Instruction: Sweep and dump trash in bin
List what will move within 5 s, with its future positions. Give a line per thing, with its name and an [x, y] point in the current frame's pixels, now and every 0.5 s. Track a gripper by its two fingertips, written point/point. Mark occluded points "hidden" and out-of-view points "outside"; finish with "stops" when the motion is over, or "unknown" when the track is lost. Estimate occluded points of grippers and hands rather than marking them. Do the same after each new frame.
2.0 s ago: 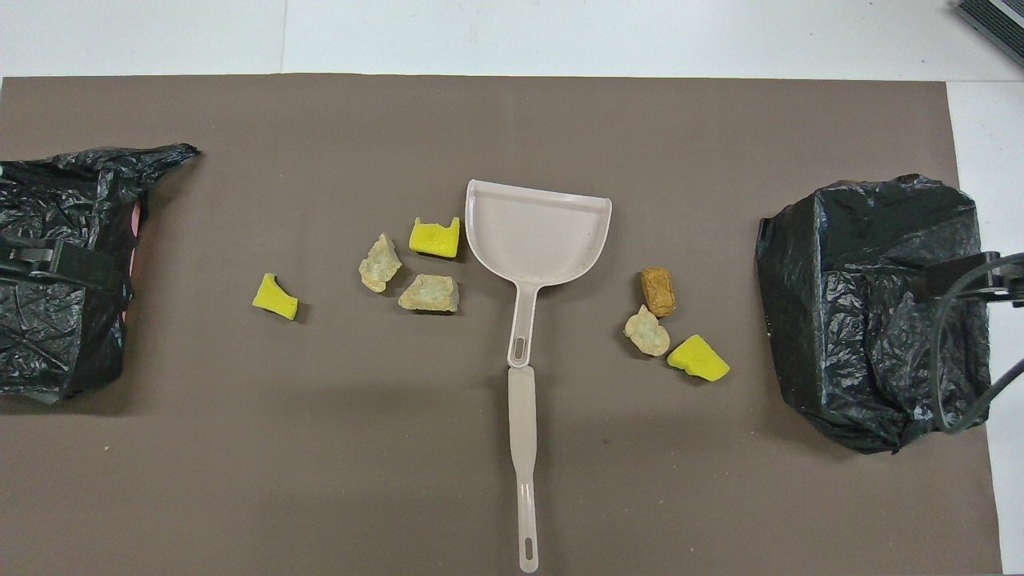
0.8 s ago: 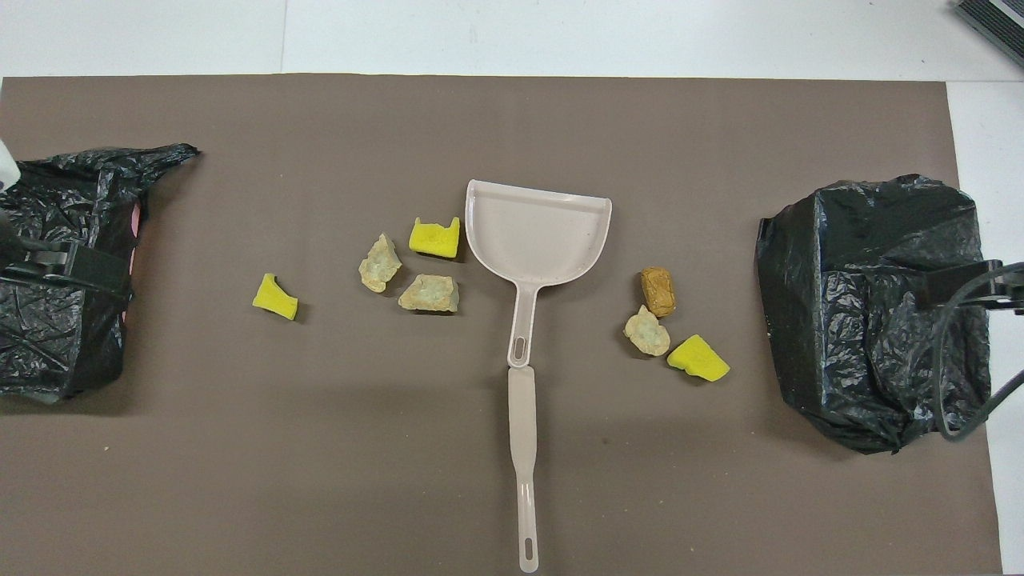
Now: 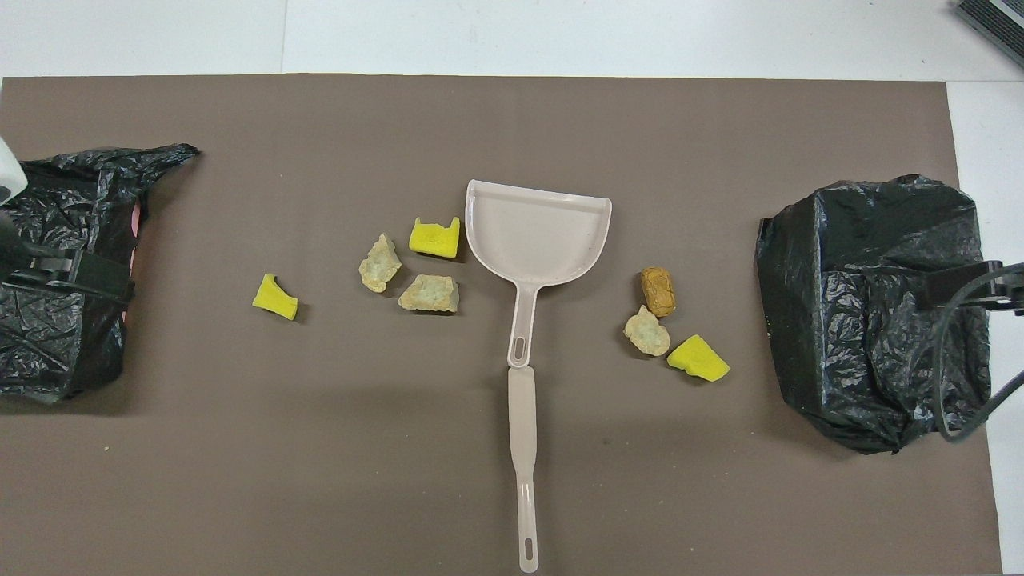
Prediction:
beige hand brush: [523, 462] [523, 462] [523, 462] [523, 462] [523, 462] [523, 462] [523, 462] [523, 462] [520, 462] [506, 458] [451, 421]
robot's left gripper: [121, 289]/[29, 281] [121, 290]/[29, 282] [163, 297]/[81, 290] [326, 330]/[251, 316] [459, 407]/[391, 383] [544, 485]/[480, 469] [560, 502]/[499, 494] [548, 502]/[492, 496] [534, 499]/[506, 497] [514, 495]/[498, 494] [445, 444]/[429, 446]
robot's right gripper: [1016, 302]/[924, 299] [1017, 303]/[924, 299] [1017, 303]/[924, 299] [1017, 303]/[924, 299] [1019, 304]/[926, 300] [1019, 304]/[926, 300] [1019, 304]/[926, 300] [1014, 304]/[922, 301] [1009, 306]/[917, 303] [1004, 308]/[913, 306] [977, 312]/[887, 307]

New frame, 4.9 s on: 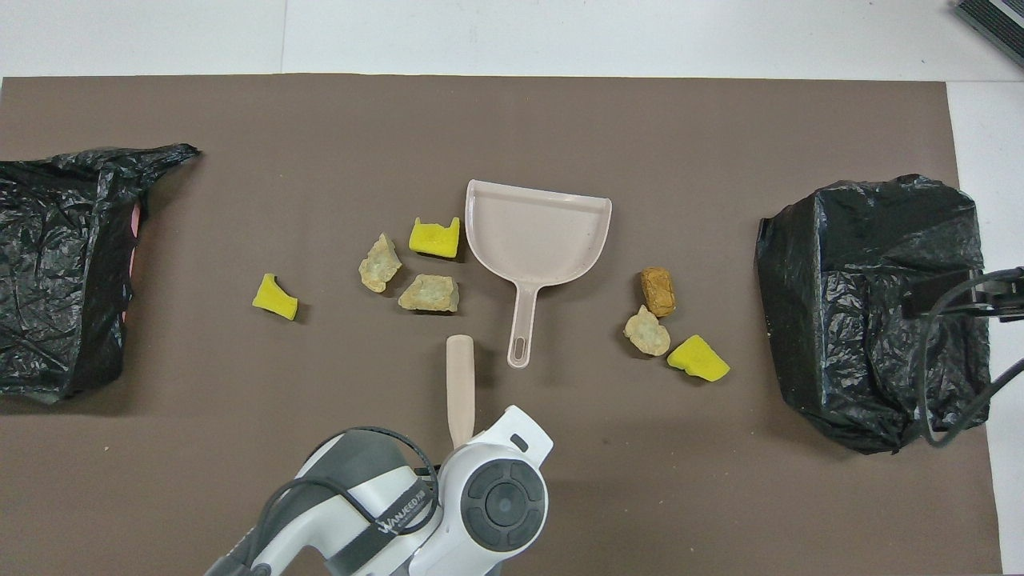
beige dustpan: [536, 248] [536, 248] [536, 248] [536, 248] [536, 248] [543, 239] [560, 219] [570, 243] [547, 280] stops
beige hand brush: [462, 432] [379, 355] [320, 322] [232, 312] [270, 315] [282, 312] [270, 301] [259, 301] [266, 312] [288, 310] [384, 331]
small yellow sponge piece: [275, 298] [275, 298] [275, 298] [275, 298] [309, 289] [323, 284] [323, 282] [323, 282] [323, 282] [329, 280] [417, 304]
notched yellow sponge piece: [434, 237] [434, 237] [434, 237] [434, 237] [434, 237] [434, 237] [434, 237] [434, 237] [434, 237] [434, 237] [463, 243]
pale pointed bread piece: [379, 264] [379, 264] [379, 264] [379, 264] [379, 264] [379, 264] [379, 264] [379, 264] [379, 264] [379, 264] [457, 280]
bread chunk with striped crust: [429, 293] [429, 293] [429, 293] [429, 293] [429, 293] [429, 293] [429, 293] [429, 293] [429, 293] [429, 293] [502, 305]
robot's left gripper: [455, 454]/[438, 456] [376, 374]/[358, 379] [288, 340]/[270, 346] [252, 353]/[234, 357] [289, 352]/[272, 354] [298, 349]/[281, 350] [284, 336]/[266, 338] [270, 338]/[252, 340] [276, 345]/[260, 347] [331, 345]/[315, 345] [401, 362]/[385, 360]
robot's right gripper: [991, 311]/[901, 307] [804, 285]/[723, 273] [621, 285]/[558, 268] [547, 319]/[488, 305] [547, 328]/[500, 319] [537, 320]/[517, 318] [622, 288]/[604, 298] [656, 273]/[651, 292] [635, 282]/[632, 301] [626, 286]/[621, 305] [626, 286]/[621, 305]

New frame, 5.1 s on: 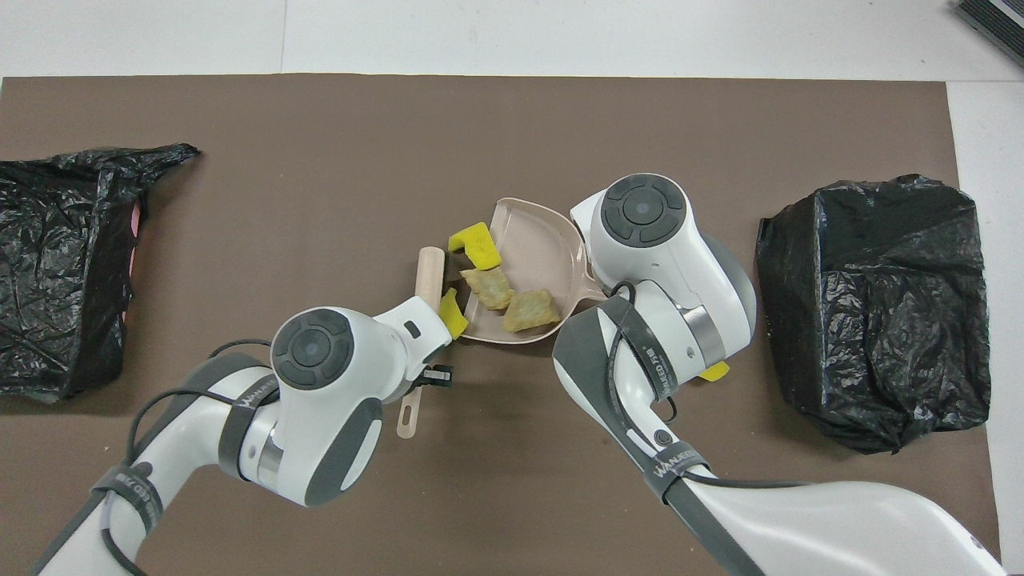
beige dustpan: [541, 275] [542, 277] [542, 275] [549, 259] [568, 237] [802, 209] [938, 256] [957, 302] [965, 325] [979, 326] [988, 328]
beige hand brush: [419, 339] [482, 360] [458, 350] [373, 328] [373, 334] [465, 436] [479, 456] stops
small yellow sponge piece: [451, 314] [514, 326] [504, 322] [494, 298] [504, 275] [721, 257] [867, 311] [888, 361] [878, 388] [879, 387] [867, 379]
notched yellow sponge piece: [475, 245] [520, 242] [520, 242] [538, 224] [555, 198] [782, 173] [917, 226] [923, 274] [881, 299] [849, 300] [848, 300]
pale pointed bread piece: [488, 286] [526, 298] [525, 294] [526, 286] [539, 266] [766, 249] [912, 300] [930, 345] [914, 364] [910, 354] [891, 347]
bread chunk with striped crust: [531, 310] [562, 293] [562, 290] [573, 277] [589, 256] [828, 235] [973, 281] [979, 317] [930, 322] [893, 312] [896, 313]
robot's left gripper: [430, 375]/[415, 373] [487, 395]/[470, 393] [422, 367]/[405, 367] [386, 361]/[369, 363] [417, 399]/[400, 402] [489, 479]/[472, 481] [493, 473]/[456, 479] [450, 378]/[392, 397] [384, 277]/[324, 283] [313, 242]/[247, 241] [209, 249]/[134, 243]
robot's right gripper: [626, 286]/[621, 305] [625, 287]/[620, 306] [626, 287]/[620, 306] [638, 277]/[631, 296] [721, 232]/[709, 252] [927, 241]/[914, 264] outside outside outside outside outside

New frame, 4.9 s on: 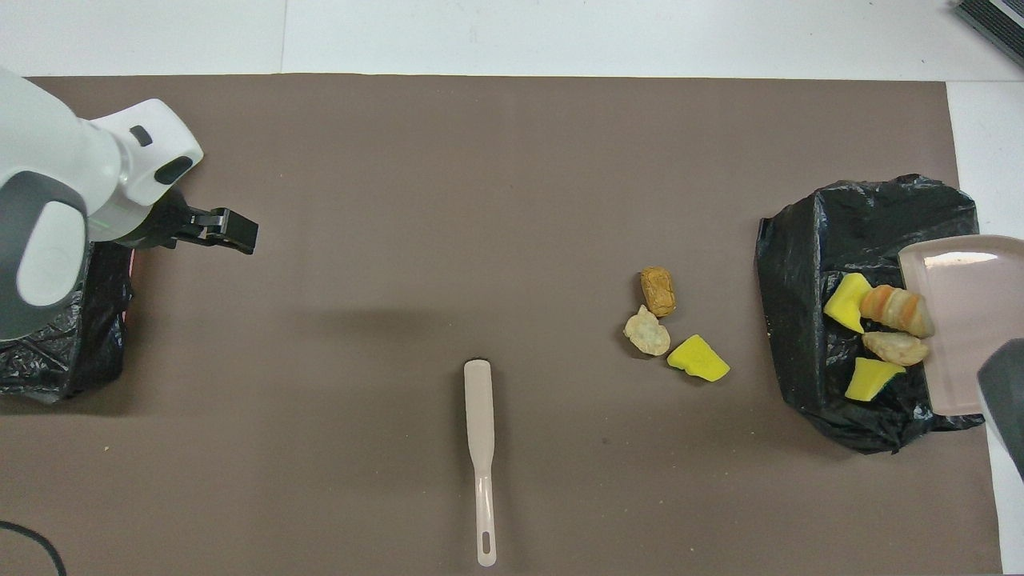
beige dustpan: [986, 326] [992, 331] [999, 335] [979, 333] [774, 296] [570, 216] [514, 207] [488, 211] [486, 221] stops
small yellow sponge piece: [872, 379] [855, 377] stops
pale pointed bread piece: [896, 347] [879, 345] [871, 343] [870, 342] hidden [870, 342] stops
robot's left gripper: [241, 244]/[168, 239] [159, 261]/[75, 257] [128, 274]/[38, 268] [124, 277]/[34, 272] [124, 280]/[34, 274] [123, 280]/[33, 275] [123, 280]/[33, 275] [123, 280]/[33, 275] [123, 279]/[33, 274] [146, 270]/[58, 263] [266, 266]/[188, 254]
robot's right gripper: outside outside outside [970, 367]/[954, 394] [743, 344]/[719, 356] [552, 276]/[530, 277] [497, 278]/[477, 277] [500, 280]/[480, 280] [510, 280]/[466, 280] [554, 303]/[484, 306] [530, 413]/[461, 423]

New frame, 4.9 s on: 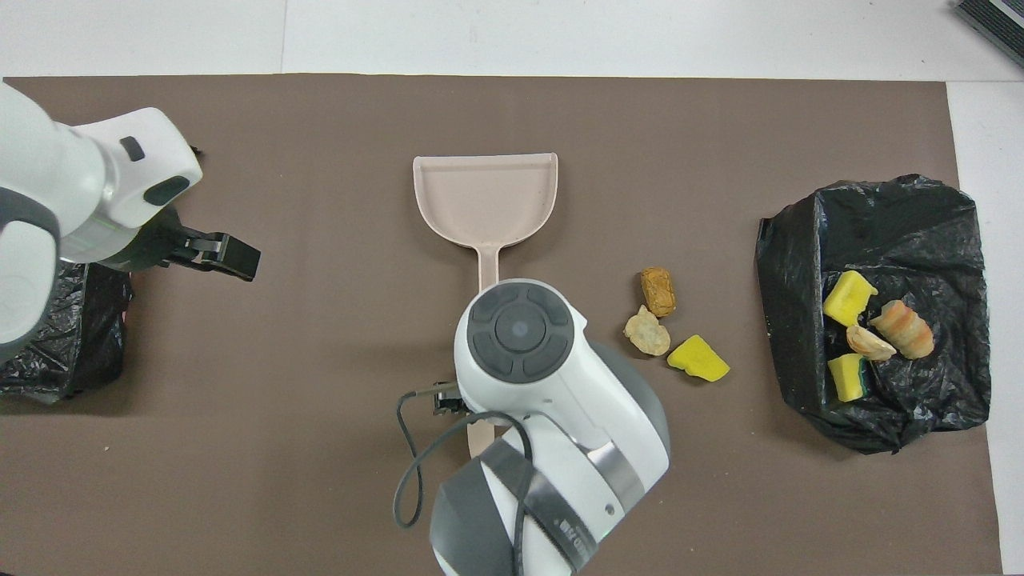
beige dustpan: [486, 221] [486, 221] [486, 221] [486, 221] [486, 221] [486, 221] [486, 220] [485, 218] [483, 221] [479, 201] [466, 222]
beige hand brush: [482, 458] [482, 458] [482, 458] [482, 458] [492, 452] [534, 441] [657, 404] [729, 364] [725, 368] [673, 365] [701, 358]
brown nugget: [658, 290] [658, 290] [658, 290] [658, 290] [658, 290] [658, 290] [658, 290] [658, 290] [658, 290] [620, 285] [600, 283]
pale rounded bread piece: [646, 331] [646, 331] [646, 331] [646, 331] [646, 331] [646, 331] [646, 331] [646, 331] [646, 331] [606, 330] [594, 326]
yellow sponge wedge: [698, 358] [698, 358] [698, 358] [698, 358] [698, 358] [698, 358] [698, 358] [697, 358] [696, 358] [647, 363] [630, 362]
robot's left gripper: [249, 268]/[171, 256] [354, 264]/[282, 251] [466, 262]/[401, 257] [516, 283]/[456, 282] [504, 279]/[474, 279] [497, 281]/[478, 281] [496, 286]/[474, 287] [495, 287]/[475, 287] [493, 288]/[474, 289] [461, 270]/[442, 263] [399, 276]/[386, 261]
robot's right gripper: [532, 396]/[463, 405] [526, 468]/[463, 480] [519, 495]/[459, 509] [512, 502]/[475, 510] [507, 498]/[490, 501] [571, 497]/[553, 500] [693, 456]/[673, 456] [774, 409]/[754, 410] [746, 415]/[728, 417] [678, 418]/[661, 419] [713, 413]/[694, 414]

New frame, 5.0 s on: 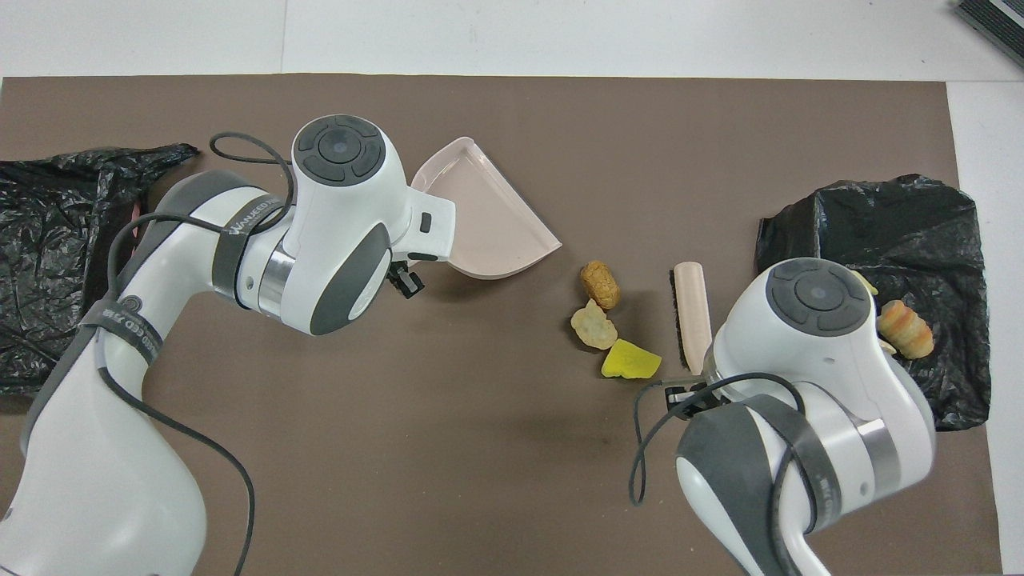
beige dustpan: [466, 222] [463, 257] [482, 300] [500, 328] [502, 333] [501, 318] [496, 316] [494, 327] [489, 331] [474, 312] [445, 282]
beige hand brush: [701, 358] [702, 372] [670, 379] [631, 377] [590, 366] [647, 355] [643, 347] [587, 344] [559, 347] [607, 361] [619, 401]
brown nugget: [600, 283] [600, 283] [600, 283] [593, 284] [555, 281] [560, 267] [560, 265] [530, 274] [516, 279] [496, 258] [463, 226]
pale rounded bread piece: [594, 326] [594, 326] [586, 327] [581, 333] [553, 335] [543, 315] [539, 311] [532, 325] hidden [502, 293] [469, 270]
yellow sponge wedge: [630, 362] [630, 362] [615, 368] [592, 375] [557, 380] [552, 363] [547, 360] [542, 372] hidden [515, 344] [487, 325]
robot's left gripper: [399, 276]/[386, 261] [362, 287]/[357, 268] [390, 312]/[389, 292] [411, 340]/[412, 320] [417, 343]/[416, 323] [417, 340]/[414, 320] [408, 334]/[405, 315] [410, 348]/[408, 328] [412, 349]/[410, 330] [384, 330]/[382, 310] [330, 290]/[329, 270]
robot's right gripper: [713, 413]/[694, 414] [731, 433]/[712, 434] [690, 421]/[672, 422] [615, 421]/[599, 420] [584, 418]/[566, 417] [677, 411]/[658, 412] [669, 390]/[652, 394] [605, 394]/[589, 396] [561, 394]/[544, 396] [630, 412]/[611, 414] [628, 477]/[607, 478]

